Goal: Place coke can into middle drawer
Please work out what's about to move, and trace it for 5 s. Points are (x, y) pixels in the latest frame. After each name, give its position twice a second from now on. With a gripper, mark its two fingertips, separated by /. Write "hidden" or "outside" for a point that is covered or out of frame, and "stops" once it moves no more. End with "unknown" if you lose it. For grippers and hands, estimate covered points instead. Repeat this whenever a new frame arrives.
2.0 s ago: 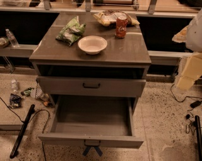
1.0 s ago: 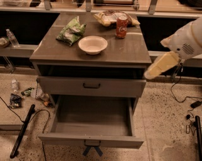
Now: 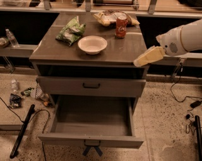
red coke can: (121, 27) (121, 27) (121, 27) (121, 27) (121, 27) (121, 27) (121, 27) (123, 26) (130, 24) (143, 24) (145, 28)
robot gripper: (135, 64)/(157, 38) (129, 49)/(148, 32) (124, 41)/(141, 28) (118, 36)/(136, 24) (113, 31)/(130, 20) (110, 29)/(126, 19) (112, 27)/(124, 21) (115, 27)/(124, 22) (122, 25)/(130, 20) (133, 26)/(141, 20) (135, 30)/(143, 23)

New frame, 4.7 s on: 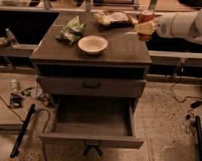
red coke can: (146, 26) (145, 29) (143, 36) (136, 52) (127, 75) (121, 78) (110, 89) (100, 98) (94, 100) (91, 101) (88, 103)
robot gripper: (135, 28)/(144, 21) (134, 31)/(143, 24) (131, 38)/(140, 31) (123, 54)/(133, 45) (114, 76)/(125, 67) (109, 78)/(122, 71) (99, 89)/(114, 81) (89, 100)/(105, 91) (84, 102)/(100, 93) (82, 104)/(96, 95) (81, 107)/(92, 97)

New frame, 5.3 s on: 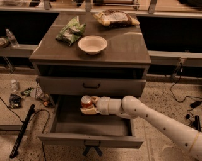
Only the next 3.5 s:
red coke can: (87, 105) (86, 114) (85, 117) (86, 118) (87, 119) stops
robot gripper: (81, 110)/(89, 98) (80, 119)/(88, 107) (80, 122)/(87, 110) (80, 123)/(89, 109) (81, 128)/(94, 105) (87, 126)/(100, 104) (98, 119)/(107, 107) (113, 118)/(115, 115)

